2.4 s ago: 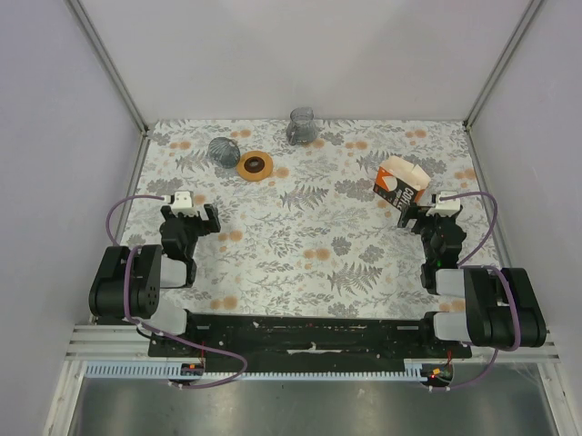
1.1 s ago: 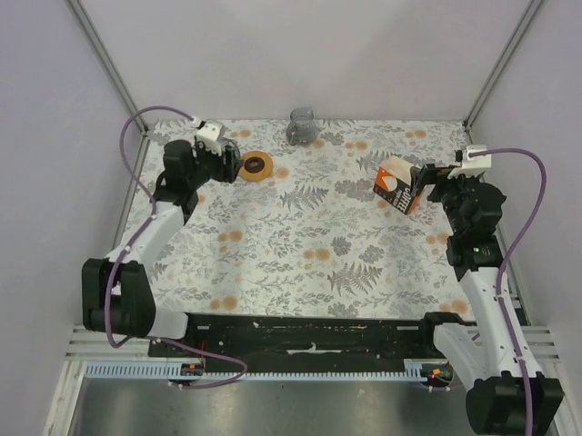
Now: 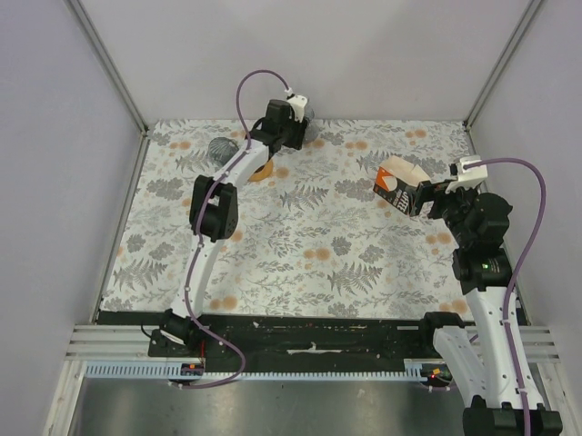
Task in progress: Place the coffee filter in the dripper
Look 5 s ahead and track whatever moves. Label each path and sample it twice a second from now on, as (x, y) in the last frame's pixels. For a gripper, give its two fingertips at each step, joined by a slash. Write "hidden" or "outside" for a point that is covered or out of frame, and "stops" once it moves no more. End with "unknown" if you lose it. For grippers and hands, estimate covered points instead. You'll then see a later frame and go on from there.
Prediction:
glass carafe: (302, 126) (304, 147) (306, 172) (302, 198) (297, 213) (292, 228) (289, 235) stops
wooden ring holder: (255, 165) hidden hidden hidden hidden (255, 165) (255, 165) (255, 165) (255, 165) (256, 165) (267, 156)
robot's left gripper: (291, 135)/(304, 141) (296, 137)/(299, 138) (295, 165)/(298, 166) (279, 223)/(280, 226) (273, 233)/(276, 242) (270, 187)/(277, 203) (252, 165)/(262, 171) (246, 151)/(254, 154) (246, 160)/(254, 164) (253, 161)/(253, 161) (264, 154)/(264, 154)
robot's right gripper: (408, 187)/(443, 180) (409, 187)/(443, 180) (410, 187)/(445, 179) (407, 194)/(442, 185) (403, 201)/(437, 189) (399, 202)/(433, 190) (398, 204)/(432, 192) (396, 205)/(430, 193) (396, 205)/(430, 193) (396, 205)/(429, 193) (379, 196)/(407, 181)

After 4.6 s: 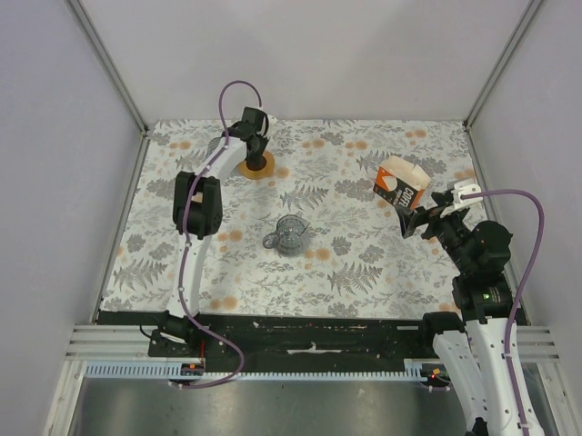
wooden ring holder: (256, 164) (268, 155) (275, 188) (277, 208) (278, 224) (274, 218) (286, 209) (287, 215) (291, 218) (295, 219) (296, 219)
robot's left gripper: (254, 161)/(254, 161) (265, 153)/(265, 153) (276, 185)/(276, 185) (279, 215)/(279, 215) (280, 218)/(280, 218) (270, 201)/(276, 211) (228, 168)/(244, 175) (237, 190)/(253, 195) (238, 189)/(253, 194) (238, 189)/(253, 194) (233, 180)/(253, 187)
robot's right gripper: (396, 205)/(429, 193) (372, 195)/(399, 180) (327, 212)/(338, 171) (301, 234)/(297, 195) (289, 227)/(286, 205) (287, 213)/(287, 212) (298, 202)/(298, 202) (298, 208)/(298, 208) (301, 210)/(303, 210) (304, 204)/(310, 204) (312, 182)/(329, 176)

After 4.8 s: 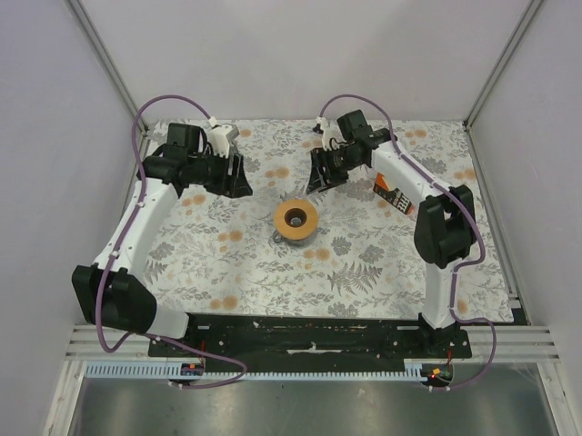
ribbed glass dripper: (224, 152) (224, 152) (224, 152) hidden (255, 159) (259, 169) (266, 188) (274, 207) (285, 211) (307, 200) (306, 203)
robot's left gripper: (236, 187)/(252, 192) (228, 158)/(254, 161) (232, 152)/(251, 150) (235, 154)/(235, 154) (243, 165)/(243, 165) (251, 214)/(251, 214) (257, 227)/(257, 227) (260, 225)/(260, 225) (266, 221)/(262, 226) (280, 188)/(275, 214) (244, 181)/(263, 197)
robot's right gripper: (308, 192)/(318, 190) (330, 181)/(356, 169) (341, 197)/(367, 182) (338, 196)/(364, 181) (340, 162)/(369, 147) (322, 165)/(348, 147) (288, 198)/(307, 178) (288, 210)/(291, 207) (293, 203)/(293, 203) (318, 191)/(318, 191) (313, 200)/(313, 200)

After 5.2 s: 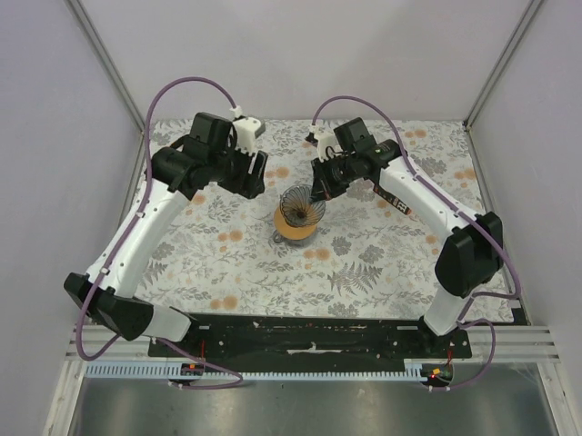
robot's left gripper: (244, 180)/(264, 190) (266, 196)/(279, 195) (272, 205)/(280, 204) (280, 213)/(280, 213) (281, 211)/(281, 211) (282, 211)/(282, 211) (283, 206)/(285, 205) (278, 209)/(291, 205) (270, 188)/(288, 187) (258, 177)/(273, 183) (256, 178)/(270, 185)
robot's right gripper: (311, 201)/(311, 201) (305, 204)/(305, 204) (305, 205)/(305, 205) (305, 206)/(305, 206) (306, 205)/(306, 205) (307, 205)/(307, 205) (308, 201)/(308, 201) (297, 203)/(306, 199) (305, 188)/(325, 171) (387, 163)/(400, 158) (392, 170)/(405, 167)

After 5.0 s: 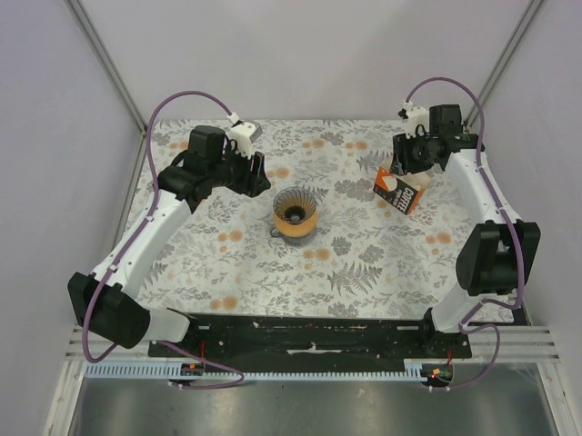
paper coffee filter: (405, 173) (405, 173) (405, 173) (406, 170) (390, 162) (331, 191) (305, 230) (299, 232) (297, 232) (296, 231) (293, 222)
robot's left gripper: (256, 178)/(270, 185) (256, 178)/(270, 185) (256, 178)/(270, 185) (256, 179)/(270, 185) (262, 181)/(276, 190) (270, 187)/(281, 201) (276, 212)/(281, 227) (277, 232)/(279, 253) (281, 228)/(285, 254) (284, 242)/(284, 242) (276, 229)/(276, 229)
robot's right gripper: (391, 171)/(404, 168) (398, 175)/(405, 173) (398, 174)/(398, 174) (405, 163)/(405, 163) (407, 147)/(407, 147) (352, 184)/(352, 184) (327, 219)/(327, 219) (318, 223)/(318, 223) (312, 223)/(312, 223) (312, 221)/(312, 221) (322, 234)/(321, 197)

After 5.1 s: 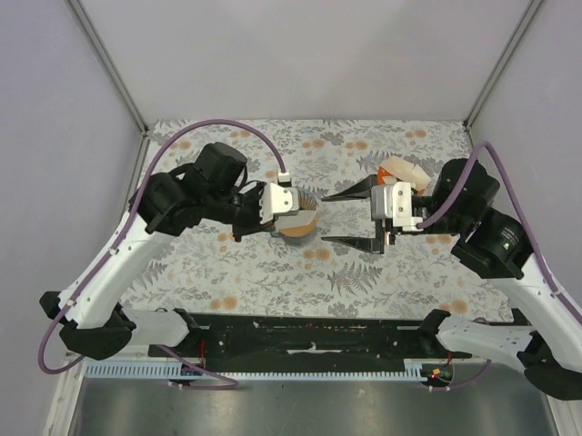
robot's left gripper: (275, 230)/(275, 230) (284, 239)/(284, 239) (283, 239)/(283, 239) (282, 237)/(282, 237) stops
robot's right gripper: (320, 233)/(320, 197) (310, 236)/(310, 215) (302, 244)/(300, 223) (302, 249)/(299, 231) (303, 247)/(301, 228) (300, 247)/(298, 229) (299, 241)/(298, 223) (300, 240)/(299, 221) (301, 241)/(299, 227) (301, 238)/(300, 231) (301, 246)/(299, 234)

